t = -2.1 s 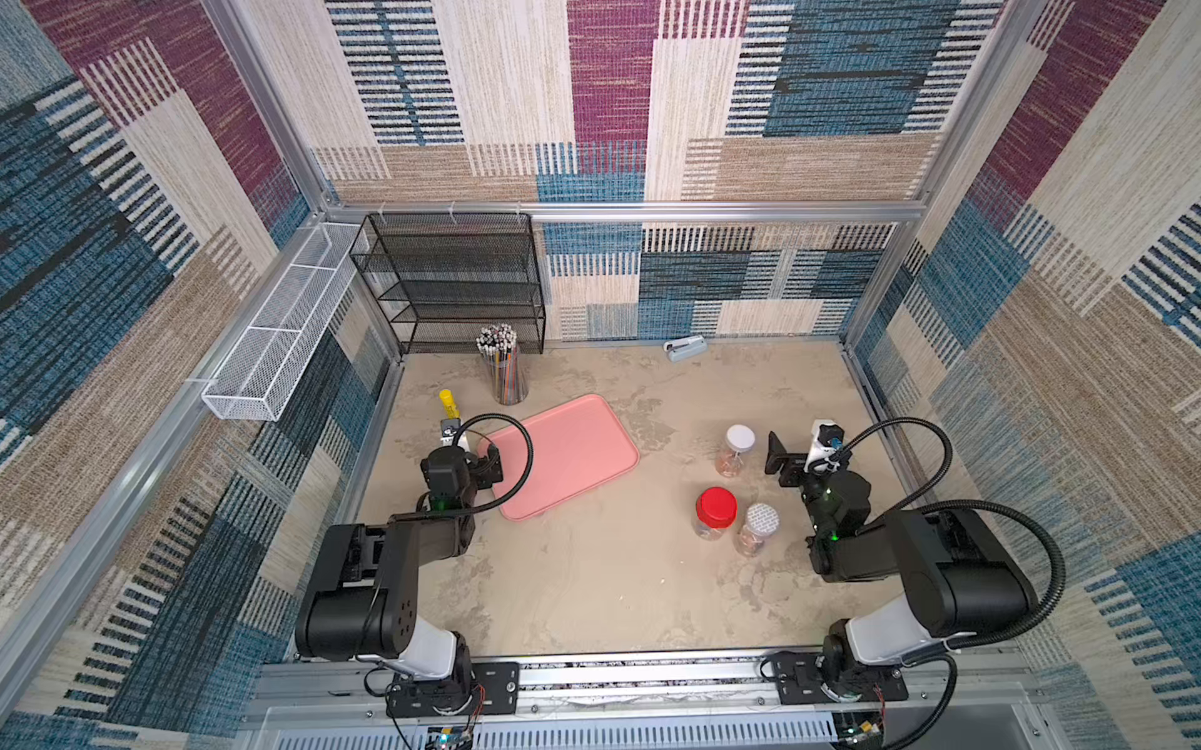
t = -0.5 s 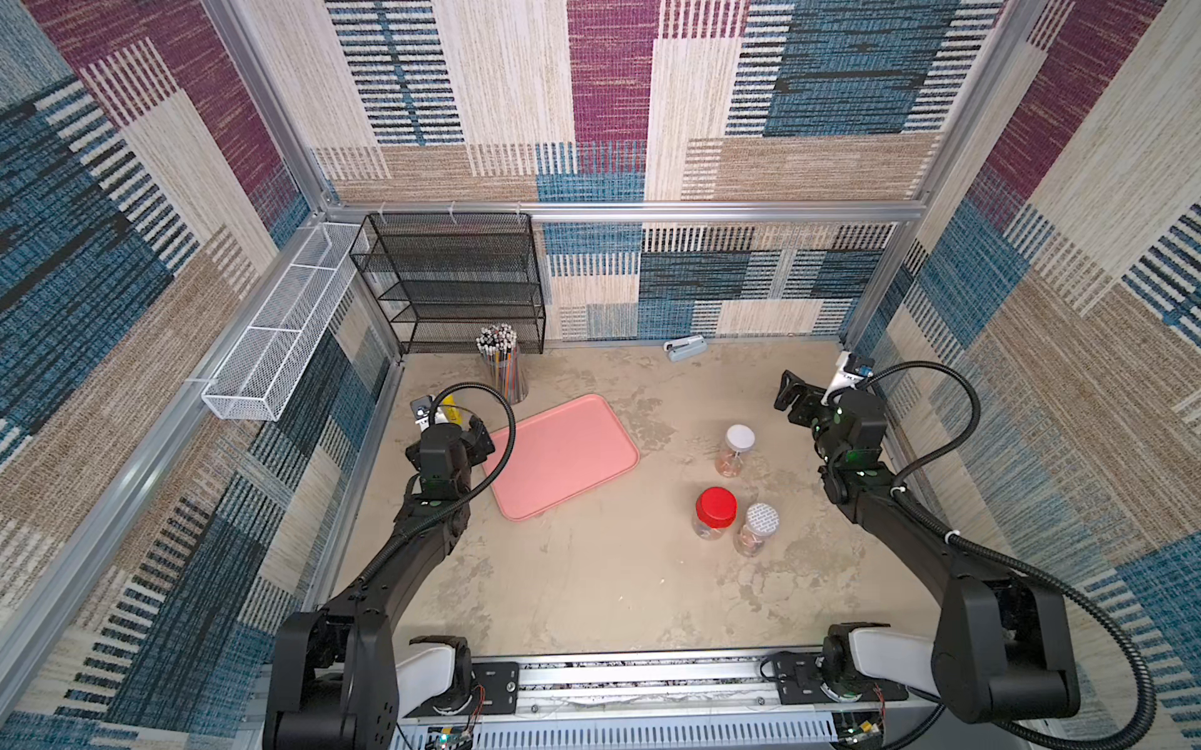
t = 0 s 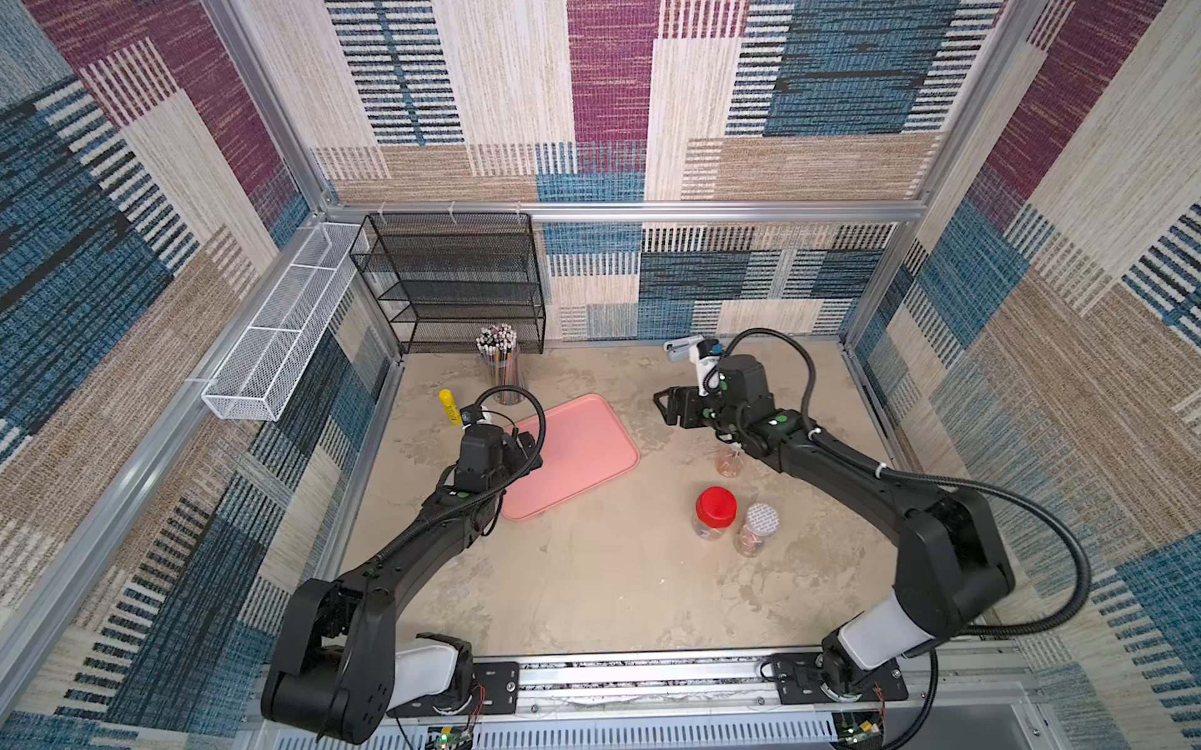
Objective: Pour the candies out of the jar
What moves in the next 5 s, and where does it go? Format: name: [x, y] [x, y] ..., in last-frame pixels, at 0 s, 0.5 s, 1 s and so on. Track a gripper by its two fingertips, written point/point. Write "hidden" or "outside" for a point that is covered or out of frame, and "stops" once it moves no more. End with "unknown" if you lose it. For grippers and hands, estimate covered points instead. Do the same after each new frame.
pink tray: [557, 456] [557, 456] [575, 454] [593, 453] [605, 452] stops
clear candy jar with white lid: [734, 450] [734, 450] [734, 450] [734, 450] [734, 450] [734, 450] [734, 450] [733, 448] [717, 429] [668, 381] [649, 399]
robot's left gripper: [488, 456]/[531, 439] [469, 444]/[511, 424] [474, 445]/[516, 425] [478, 442]/[519, 423] [508, 442]/[546, 426] [544, 446]/[583, 436] [571, 429]/[610, 425] [569, 429]/[609, 426] [559, 421]/[602, 420] [598, 391]/[632, 415] [617, 399]/[643, 427]
robot's right gripper: [655, 397]/[688, 396] [611, 429]/[635, 423] [620, 437]/[629, 434] [647, 443]/[649, 442] [671, 441]/[681, 439] [683, 405]/[722, 400] [716, 427]/[758, 426] [723, 439]/[753, 439] [711, 411]/[737, 411] [664, 368]/[683, 363] [648, 390]/[660, 386]

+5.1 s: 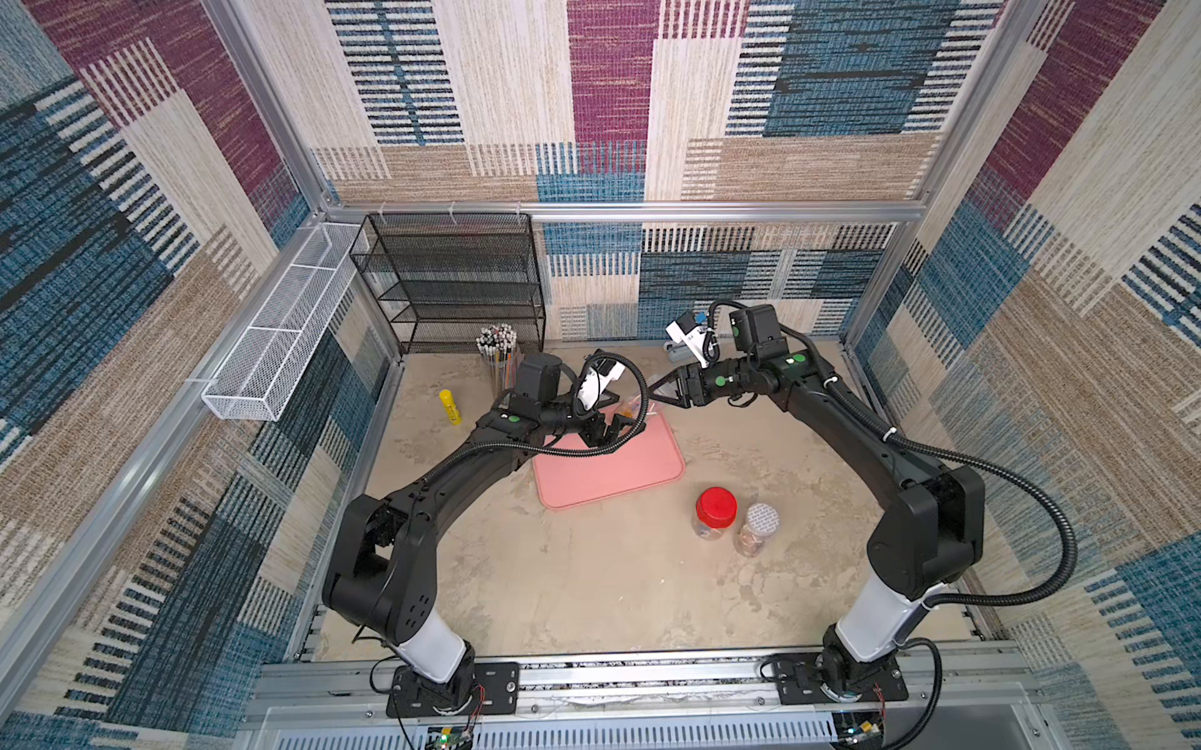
robot's left gripper: [619, 399]/[644, 427] [626, 405]/[648, 432] [630, 411]/[648, 433] [635, 415]/[647, 432] [633, 414]/[646, 431] [617, 410]/[636, 423] [614, 409]/[636, 422] [618, 408]/[640, 422] [619, 407]/[640, 420] [644, 403]/[656, 420] [649, 409]/[658, 426]
robot's right gripper: [646, 393]/[658, 389] [646, 401]/[656, 397] [646, 401]/[656, 397] [645, 400]/[655, 395] [643, 399]/[655, 394] [645, 386]/[666, 387] [639, 377]/[661, 383] [627, 375]/[645, 380] [629, 376]/[642, 378] [640, 375]/[648, 367] [644, 380]/[650, 370]

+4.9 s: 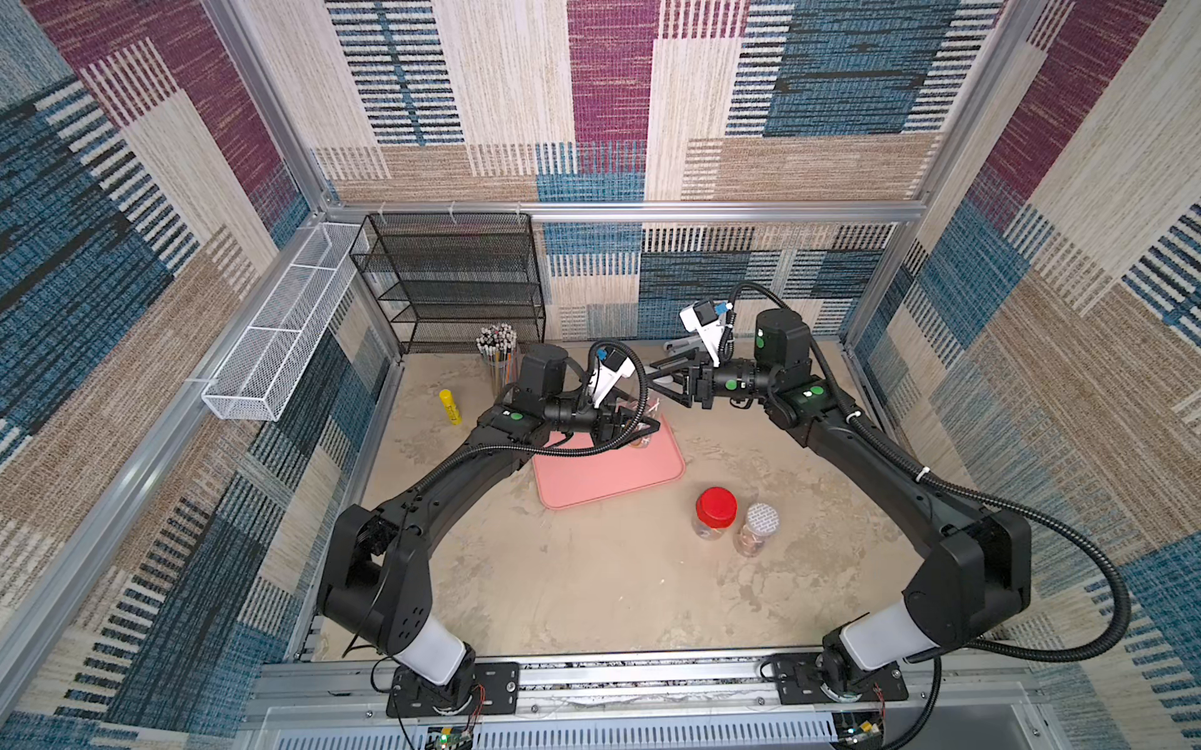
robot's left gripper: [649, 410]/[659, 426] [643, 405]/[656, 422] [625, 395]/[645, 409] [623, 395]/[644, 409] [626, 393]/[644, 408] [647, 402]/[654, 420] [649, 403]/[657, 421] [638, 398]/[653, 413] stops
robot's right gripper: [643, 381]/[650, 370] [646, 368]/[662, 355] [630, 362]/[656, 360] [626, 363]/[648, 364] [632, 364]/[646, 362] [649, 379]/[654, 367] [648, 374]/[661, 356] [654, 347]/[679, 342] [639, 360]/[665, 361] [634, 364]/[654, 365] [636, 365]/[652, 366]

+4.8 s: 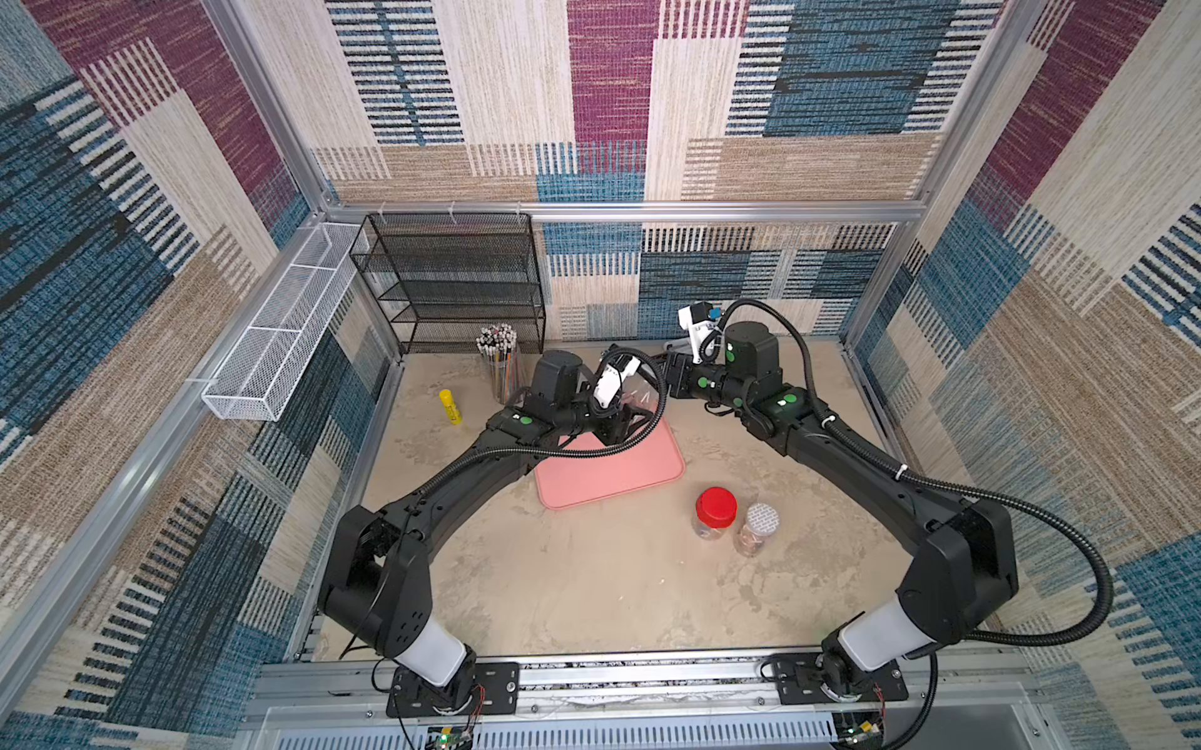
robot's left gripper: [633, 400]/[651, 416] [643, 397]/[655, 415] [656, 406]/[659, 426] [656, 407]/[661, 426] [656, 409]/[661, 428] [646, 398]/[659, 415] [634, 397]/[652, 414] [631, 397]/[650, 414] [632, 397]/[651, 414] [653, 392]/[659, 411] [659, 400]/[661, 419]
robot's right gripper: [636, 364]/[652, 366] [641, 363]/[653, 357] [652, 379]/[659, 364] [650, 377]/[656, 363] [647, 378]/[658, 358] [656, 347]/[680, 340] [645, 352]/[671, 354] [637, 361]/[661, 363] [639, 362]/[655, 363] [653, 361]/[661, 351] [655, 370]/[661, 355]

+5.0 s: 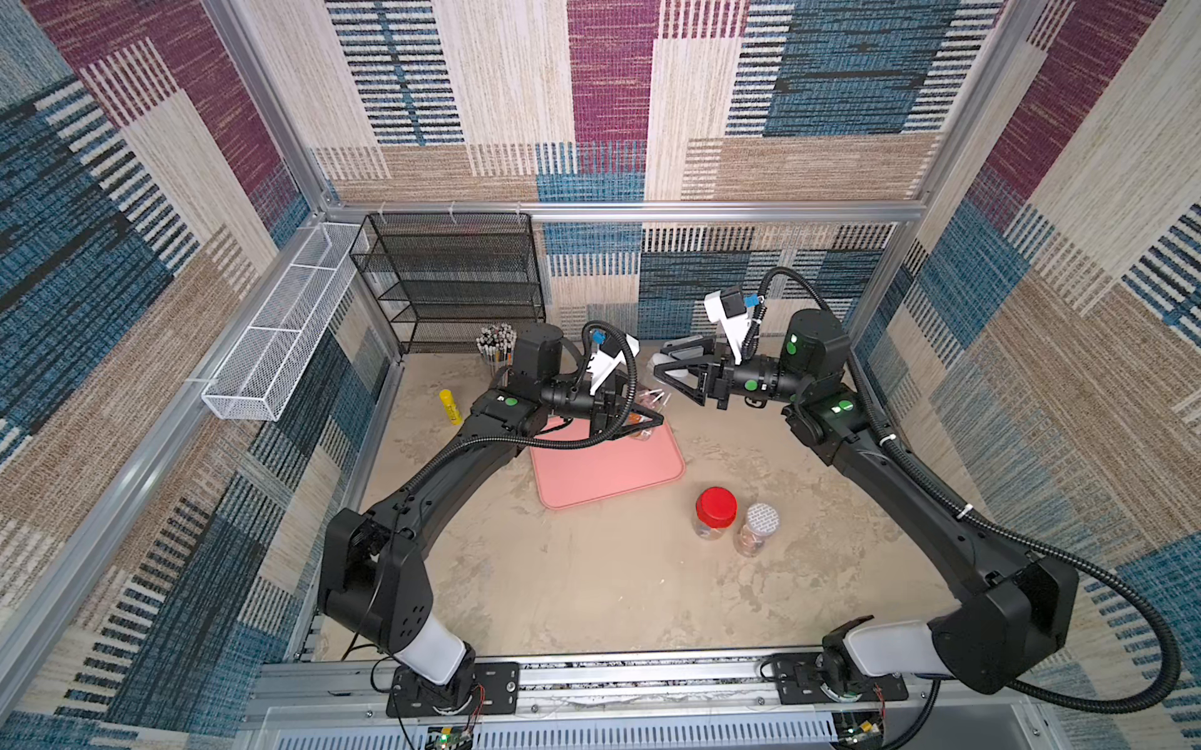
robot's right gripper: [655, 370]/[661, 355] [655, 368]/[669, 345] [660, 339]/[687, 336] [648, 349]/[674, 350] [646, 357]/[668, 360] [652, 356]/[668, 354] [661, 367]/[670, 353] [666, 369]/[671, 353] [664, 370]/[669, 353] [663, 372]/[673, 346] [668, 332]/[693, 329]

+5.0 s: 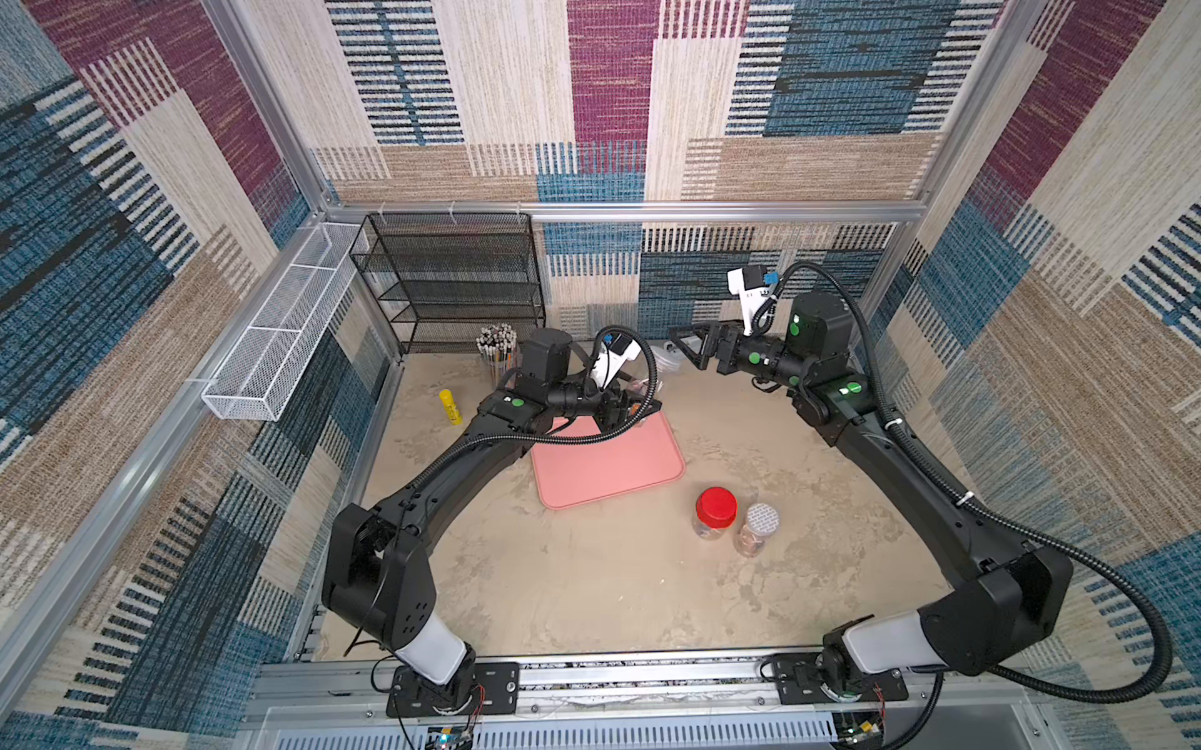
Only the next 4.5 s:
robot's right gripper: [668, 332]/[693, 329] [651, 344]/[678, 349] [644, 344]/[667, 348] [642, 349]/[658, 351] [654, 361]/[662, 349] [662, 375]/[663, 355] [663, 375]/[664, 355] [659, 373]/[662, 351] [658, 376]/[664, 342] [659, 347]/[679, 328]

